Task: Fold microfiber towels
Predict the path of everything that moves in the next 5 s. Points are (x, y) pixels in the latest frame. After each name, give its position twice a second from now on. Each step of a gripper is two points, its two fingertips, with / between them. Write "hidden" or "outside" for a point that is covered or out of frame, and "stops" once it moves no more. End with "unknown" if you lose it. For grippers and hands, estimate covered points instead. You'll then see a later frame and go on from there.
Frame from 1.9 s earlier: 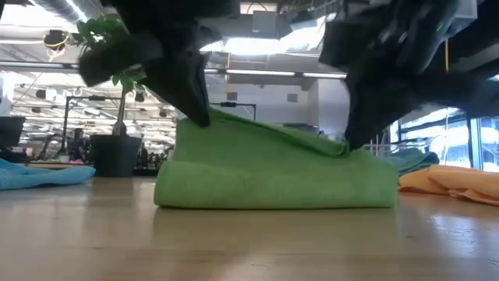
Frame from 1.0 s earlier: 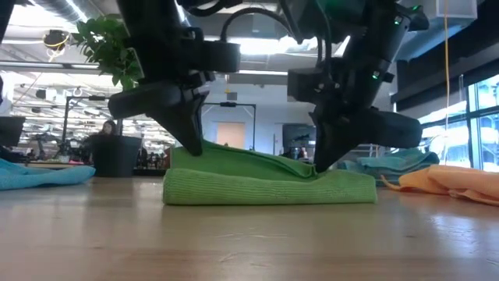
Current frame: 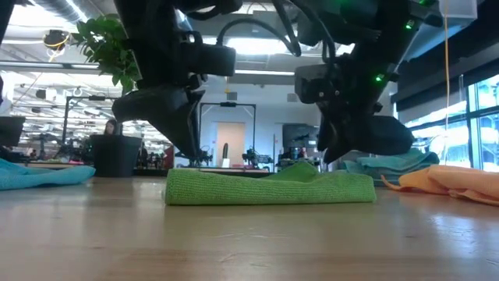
green microfiber towel: (270, 187) (269, 187) (268, 188) (252, 187) (248, 187) (245, 187) (240, 184) (281, 170) (306, 134) (329, 114) (347, 104)
robot's left gripper: (194, 151)/(191, 157) (238, 140)/(237, 145) (228, 188)/(226, 197) (218, 185)/(216, 195) (216, 138)/(214, 146) (202, 102)/(197, 107) (198, 105)/(193, 111) (178, 113)/(172, 119) (173, 112)/(167, 118) (173, 112)/(167, 118) (255, 67)/(258, 73)
robot's right gripper: (327, 162)/(321, 151) (325, 141)/(319, 138) (310, 177)/(308, 176) (306, 154)/(304, 153) (318, 133)/(303, 133) (327, 200)/(309, 183) (315, 216)/(314, 214) (318, 149)/(317, 149) (320, 100)/(319, 100) (346, 92)/(346, 92) (350, 69)/(349, 69)

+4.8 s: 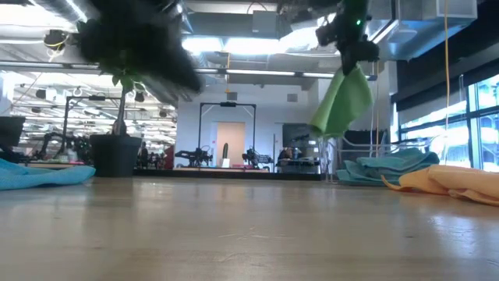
green microfiber towel: (342, 102) (354, 107) (361, 113) (362, 126) (365, 138) (369, 143) (372, 148) (373, 146) (361, 135) (353, 126) (351, 122)
robot's left gripper: (203, 87)/(202, 93) (284, 79)/(288, 83) (284, 88)/(286, 92) (280, 89)/(282, 93) (279, 91)/(280, 95) (274, 94)/(276, 98) (272, 95)/(274, 100) (333, 94)/(339, 95) (330, 108)/(339, 113) (349, 95)/(358, 99) (345, 94)/(355, 96)
robot's right gripper: (346, 74)/(346, 74) (365, 80)/(365, 79) (356, 84)/(356, 84) (371, 102)/(370, 102) (354, 93)/(353, 93) (376, 109)/(376, 109) (384, 124)/(383, 124) (384, 120)/(383, 120) (358, 104)/(358, 104) (359, 94)/(359, 94) (353, 86)/(353, 86)

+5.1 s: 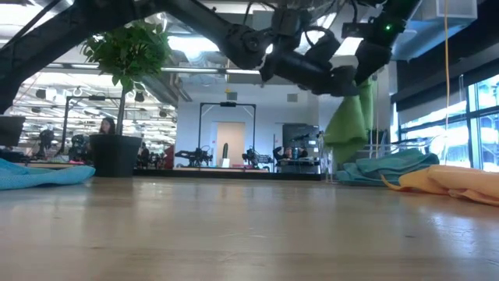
green microfiber towel: (351, 122) (356, 125) (359, 125) (352, 113) (350, 103) (357, 107) (361, 117) (364, 117) (369, 117) (370, 111) (368, 120)
robot's left gripper: (349, 90)/(360, 91) (350, 88)/(361, 89) (356, 94)/(367, 93) (348, 103)/(360, 105) (335, 108)/(346, 113) (334, 103)/(345, 109) (331, 103)/(343, 109) (335, 103)/(345, 110) (344, 110)/(352, 115) (340, 105)/(341, 105) (338, 107)/(338, 107)
robot's right gripper: (353, 86)/(353, 86) (353, 87)/(353, 86) (356, 86)/(357, 86) (352, 77)/(352, 77) (357, 76)/(357, 76) (370, 70)/(370, 70) (373, 79)/(373, 79) (379, 81)/(379, 81) (379, 78)/(379, 78) (394, 83)/(394, 83) (391, 92)/(391, 92)

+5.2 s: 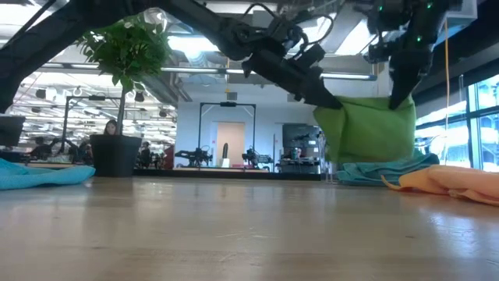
green microfiber towel: (367, 130) (377, 145) (377, 153) (376, 153) (379, 155) (382, 158) (384, 158) (384, 158) (386, 160) stops
robot's left gripper: (338, 107)/(338, 107) (324, 116)/(324, 117) (319, 125)/(320, 126) (316, 127)/(317, 128) (287, 108)/(288, 108) (274, 120)/(274, 120) (272, 122)/(272, 122) (269, 133)/(269, 133) (259, 148)/(259, 148) (263, 138)/(263, 138) (229, 94)/(229, 94)
robot's right gripper: (396, 110)/(396, 110) (403, 132)/(404, 132) (401, 146)/(401, 145) (394, 130)/(397, 127) (366, 136)/(369, 135) (373, 171)/(373, 171) (352, 148)/(352, 148) (359, 174)/(359, 174) (375, 140)/(375, 140) (408, 164)/(408, 164) (352, 109)/(353, 109)

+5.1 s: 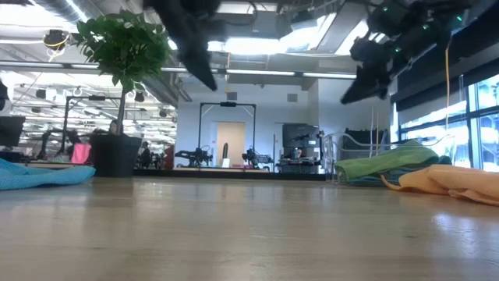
blue microfiber towel: (37, 176) (37, 176) (37, 176) (38, 176) (39, 177) (43, 172) (49, 163) (81, 158) (131, 154) (165, 140) (179, 134)
robot's left gripper: (215, 91)/(216, 91) (138, 103)/(138, 102) (37, 123)/(32, 120) outside outside outside (41, 152)/(41, 152) (160, 122)/(160, 122) (248, 81)/(248, 81) outside outside
robot's right gripper: (341, 102)/(342, 103) (329, 85)/(329, 86) (324, 92)/(323, 92) (323, 99)/(322, 99) (325, 103)/(324, 103) (326, 105)/(325, 105) (326, 105)/(325, 105) (326, 105)/(325, 105) (326, 106)/(325, 106) (326, 103)/(325, 103) (318, 105)/(305, 108)

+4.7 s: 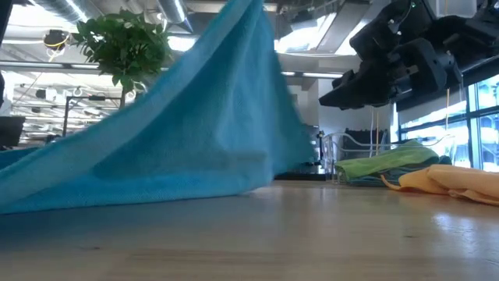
blue microfiber towel: (181, 134) (178, 134) (177, 146) (173, 156) (172, 161) (172, 162) (194, 175) (220, 190) (230, 195) stops
robot's left gripper: outside outside outside (288, 22)/(288, 22) outside outside outside outside (212, 116)/(207, 113) (193, 176)/(189, 180) (228, 168)/(225, 172)
robot's right gripper: (323, 100)/(320, 102) (319, 99)/(302, 106) (320, 83)/(302, 99) (269, 66)/(265, 78) (289, 150)/(290, 146) (307, 164)/(301, 146) (312, 168)/(308, 162) (323, 163)/(322, 162) (322, 149)/(320, 142) (313, 122)/(311, 116) (344, 139)/(337, 143)

